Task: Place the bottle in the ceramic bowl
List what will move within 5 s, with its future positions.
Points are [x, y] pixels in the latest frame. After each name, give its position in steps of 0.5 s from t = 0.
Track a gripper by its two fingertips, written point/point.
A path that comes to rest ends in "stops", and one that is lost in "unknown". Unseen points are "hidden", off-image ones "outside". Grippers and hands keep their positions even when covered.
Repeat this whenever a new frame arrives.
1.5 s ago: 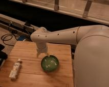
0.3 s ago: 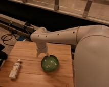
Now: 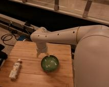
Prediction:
robot's right gripper: [38, 57]/[49, 56] [38, 57]/[49, 56] [38, 57]/[49, 55] [28, 55]/[39, 52] [19, 56]/[30, 51] [20, 55]/[30, 51] [18, 61]/[29, 57] [9, 65]/[20, 60] [8, 65]/[20, 60] [11, 66]/[22, 61] [9, 68]/[20, 63]

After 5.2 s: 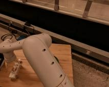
plastic bottle with white label: [15, 70] [14, 71] [15, 72] [18, 71] [16, 71] [19, 62] [23, 55] [26, 51] [31, 50] [38, 52] [42, 54]
robot's right gripper: [8, 68]/[19, 63] [9, 69]/[20, 64] [12, 70]/[22, 66] [13, 69]/[19, 66] [14, 67]/[15, 66] [18, 58]/[18, 58] [25, 47]/[25, 46] [25, 47]/[26, 46] [29, 44]/[30, 44] [42, 46]/[42, 46] [44, 47]/[45, 47]

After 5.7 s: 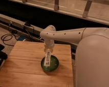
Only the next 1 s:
robot's right gripper: [49, 52]/[50, 52] [50, 53]/[51, 53] [47, 53]/[54, 54]

